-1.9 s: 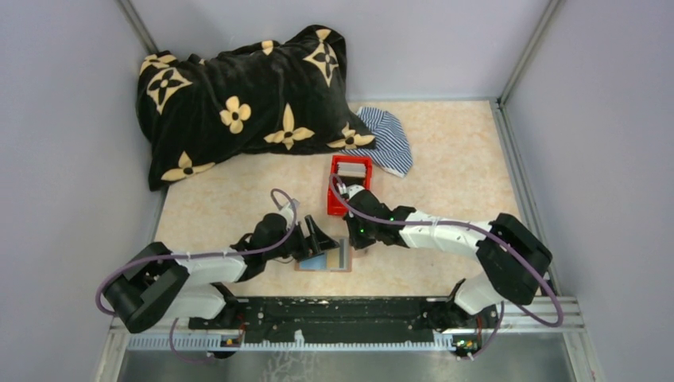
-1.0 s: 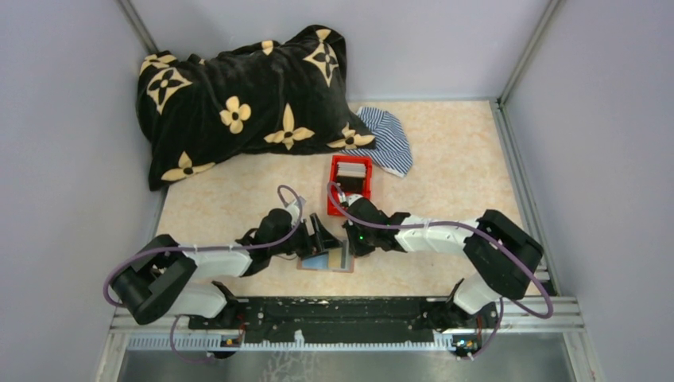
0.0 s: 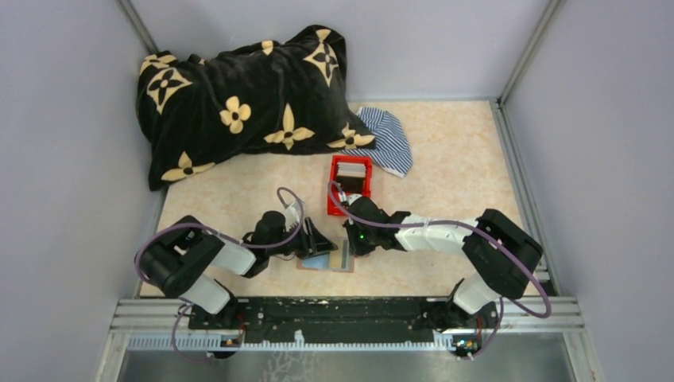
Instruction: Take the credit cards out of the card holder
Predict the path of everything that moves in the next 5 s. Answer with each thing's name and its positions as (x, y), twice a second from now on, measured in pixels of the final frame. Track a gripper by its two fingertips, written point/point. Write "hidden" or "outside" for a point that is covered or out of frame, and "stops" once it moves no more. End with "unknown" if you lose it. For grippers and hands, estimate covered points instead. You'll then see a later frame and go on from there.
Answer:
brown card holder with blue sleeves: (325, 255) (329, 259) (336, 275) (338, 276) (338, 275) (338, 275) (338, 275) (338, 275) (335, 274) (332, 268) (331, 260)
robot's left gripper: (332, 251)/(338, 248) (333, 254)/(337, 251) (344, 247)/(347, 246) (338, 240)/(343, 240) (342, 248)/(349, 248) (367, 281)/(374, 290) (349, 282)/(359, 292) (368, 280)/(377, 289) (352, 304)/(362, 313) (332, 284)/(343, 289) (321, 263)/(332, 267)
robot's right gripper: (350, 253)/(350, 253) (351, 253)/(351, 253) (343, 248)/(343, 248) (350, 247)/(350, 247) (357, 245)/(357, 245) (367, 234)/(367, 234) (369, 229)/(369, 229) (371, 231)/(371, 231) (374, 231)/(374, 231) (373, 231)/(373, 231) (363, 226)/(363, 226)

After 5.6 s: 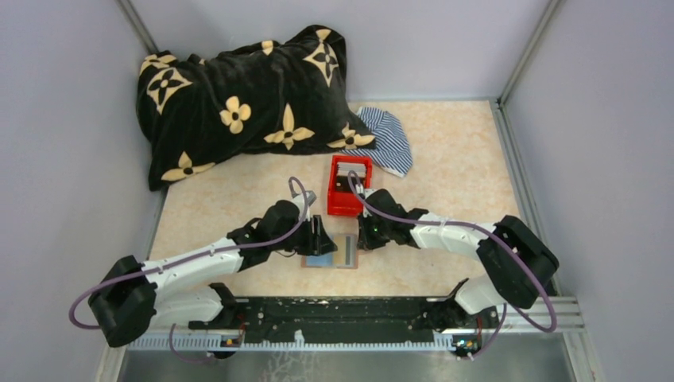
robot's left gripper: (327, 246)/(337, 248) (329, 251)/(338, 250) (326, 255)/(340, 253) (329, 252)/(341, 249) (332, 252)/(342, 249) (336, 252)/(344, 249) (323, 243)/(335, 241) (313, 252)/(326, 250) stops
robot's right gripper: (357, 247)/(357, 247) (356, 250)/(356, 250) (354, 249)/(354, 249) (353, 249)/(353, 249) (353, 250)/(353, 250) (349, 249)/(349, 249) (349, 249)/(349, 249) (349, 249)/(349, 249) (344, 249)/(344, 249) (344, 252)/(344, 252) (337, 250)/(337, 250)

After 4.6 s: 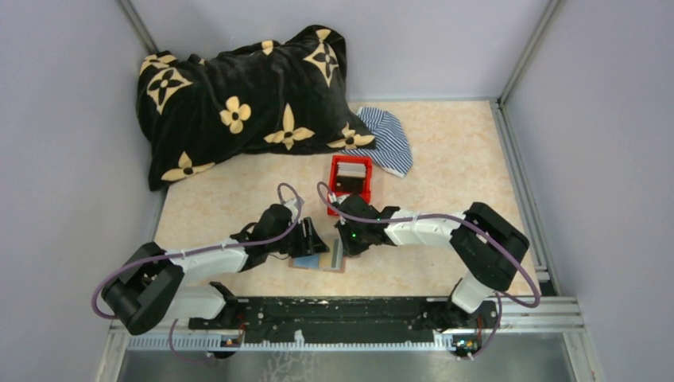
robot's left gripper: (317, 251)/(328, 250) (318, 251)/(329, 250) (312, 254)/(323, 253) (305, 249)/(317, 249) (296, 217)/(308, 218) (289, 219)/(301, 219) (283, 232)/(296, 228) (287, 248)/(299, 243) (289, 256)/(300, 249) (293, 253)/(303, 246) (295, 252)/(305, 246)
robot's right gripper: (344, 254)/(344, 254) (337, 249)/(337, 249) (331, 246)/(331, 246) (323, 243)/(323, 243) (313, 247)/(313, 247) (308, 258)/(308, 258) (317, 248)/(317, 248) (316, 236)/(320, 235) (308, 259)/(317, 255) (306, 264)/(313, 260) (313, 264)/(314, 264)

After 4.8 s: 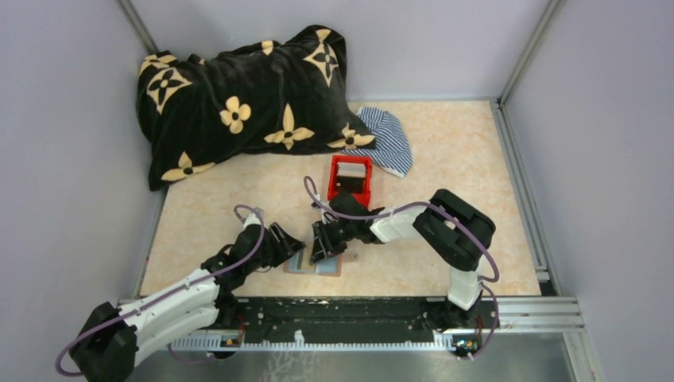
robot's left gripper: (295, 252)/(305, 246) (295, 252)/(305, 246) (297, 252)/(306, 245) (295, 251)/(305, 245) (294, 250)/(303, 244) (299, 253)/(307, 248) (304, 260)/(313, 255) (303, 260)/(312, 254) (304, 259)/(319, 250) stops
robot's right gripper: (310, 263)/(315, 261) (314, 265)/(314, 265) (310, 260)/(317, 259) (307, 256)/(313, 257) (307, 254)/(312, 255) (310, 249)/(316, 250) (311, 244)/(315, 244) (316, 254)/(320, 253) stops

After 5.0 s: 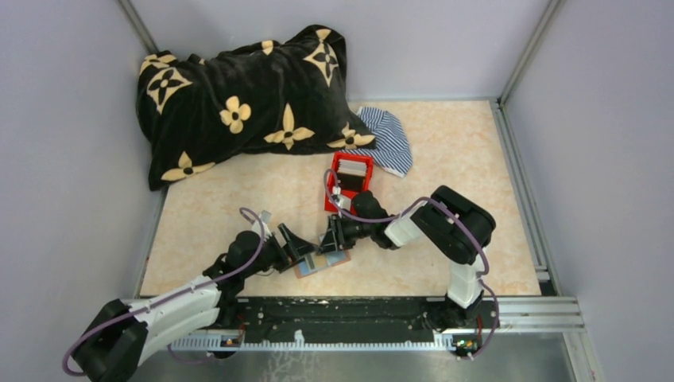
robot's right gripper: (316, 255)/(319, 254) (316, 255)/(318, 254) (314, 255)/(319, 254) (311, 255)/(316, 254) (313, 251)/(313, 251) (322, 270)/(322, 270) (321, 291)/(322, 291) (322, 264)/(322, 264) (321, 257)/(323, 257) (316, 258)/(324, 257) (313, 259)/(319, 258)

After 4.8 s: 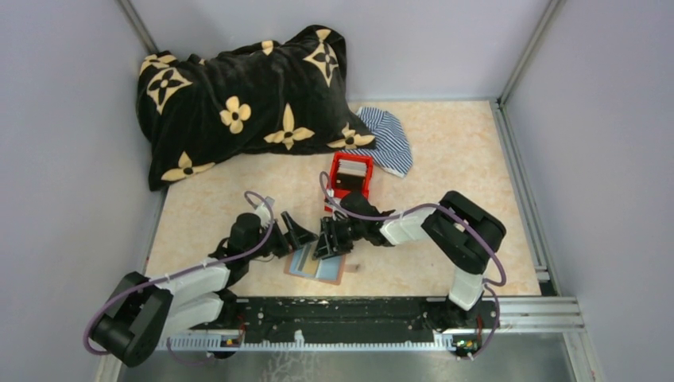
brown card holder with blue sleeves: (316, 263) (312, 265) (309, 264) stops
robot's left gripper: (303, 245)/(318, 238) (296, 246)/(312, 239) (277, 246)/(297, 238) stops
robot's right gripper: (313, 257)/(321, 257) (316, 259)/(316, 259) (313, 256)/(313, 256) (309, 256)/(309, 256) (303, 255)/(304, 255) (302, 255)/(304, 255) (299, 253)/(304, 252) (299, 253)/(304, 252) (300, 259)/(305, 257) (300, 260)/(305, 259) (294, 259)/(299, 257)

